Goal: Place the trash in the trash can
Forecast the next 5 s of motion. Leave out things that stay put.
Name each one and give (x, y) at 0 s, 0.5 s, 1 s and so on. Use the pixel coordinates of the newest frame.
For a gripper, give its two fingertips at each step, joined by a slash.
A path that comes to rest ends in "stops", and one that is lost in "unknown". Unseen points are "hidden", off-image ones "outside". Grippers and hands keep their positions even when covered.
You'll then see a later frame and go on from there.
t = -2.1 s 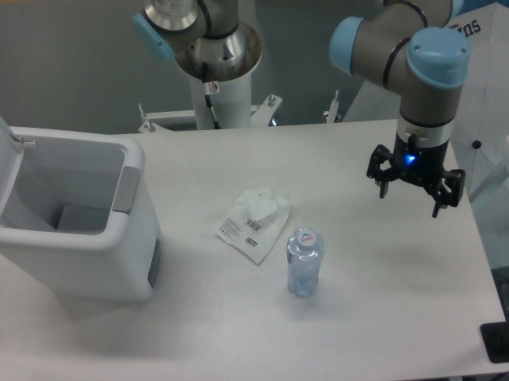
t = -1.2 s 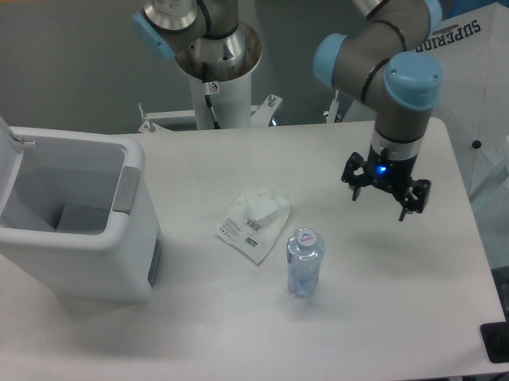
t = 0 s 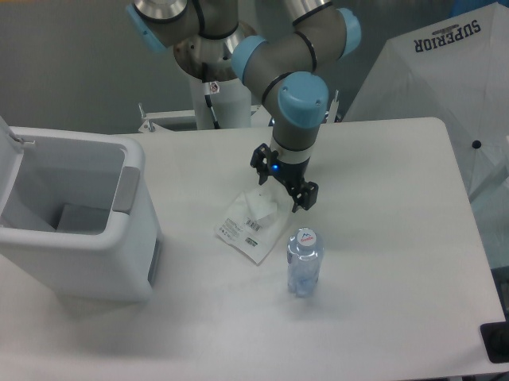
white plastic wrapper: (254, 225) (254, 225) (254, 225) (254, 225) (260, 215) (267, 202) (264, 191) (240, 185) (216, 176) (185, 157) (122, 144)
gripper: (300, 205)/(269, 181) (282, 208)/(252, 183) (271, 212)/(242, 187) (267, 208)/(252, 196) (262, 205)/(262, 205) (271, 191)/(271, 191) (267, 168)/(267, 168) (250, 164)/(250, 164) (222, 155)/(222, 155) (201, 130)/(201, 130) (130, 115)/(130, 115)

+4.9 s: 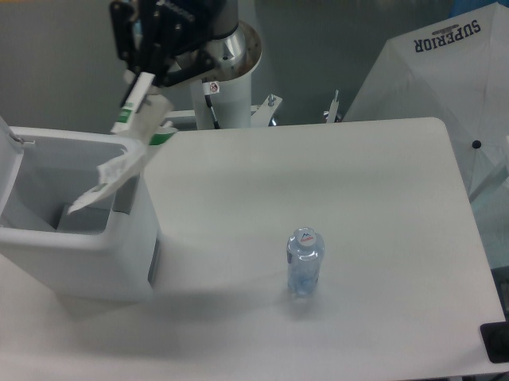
white plastic wrapper: (127, 144) (84, 156) (76, 189) (82, 224) stops
gripper: (138, 115)/(138, 115) (82, 129)/(82, 129) (84, 156)/(56, 134) (120, 166)/(66, 129) (204, 194)/(148, 167) (288, 213)/(231, 197) (330, 224)/(274, 214) (348, 223)/(294, 216) (341, 239)/(289, 231) (337, 243)/(290, 235) (331, 243)/(288, 236)

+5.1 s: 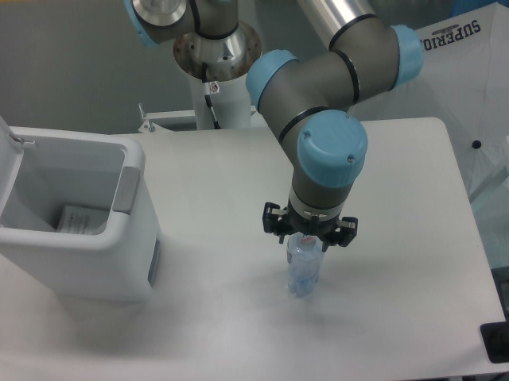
clear plastic bottle: (305, 263) (303, 263) (301, 263) (303, 254) (305, 256) (287, 256) (242, 235) (175, 199) (111, 164) (49, 132) (49, 148)
gripper: (329, 242)/(288, 235) (320, 242)/(294, 237) (312, 240)/(301, 238) (314, 227)/(303, 225) (320, 219)/(307, 217) (314, 206)/(302, 204) (285, 183)/(272, 180) (212, 138)/(198, 134) (140, 88)/(126, 83) (67, 63)/(55, 56) (69, 93)/(57, 87)

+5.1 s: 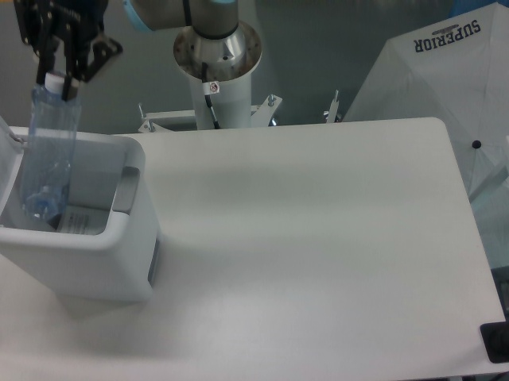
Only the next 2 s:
clear plastic bottle: (49, 151) (83, 167) (104, 182) (110, 193) (110, 193)
gripper: (70, 98)/(59, 91) (83, 135)/(67, 125) (123, 162)/(73, 133) (176, 176)/(120, 152) (298, 202)/(241, 186)

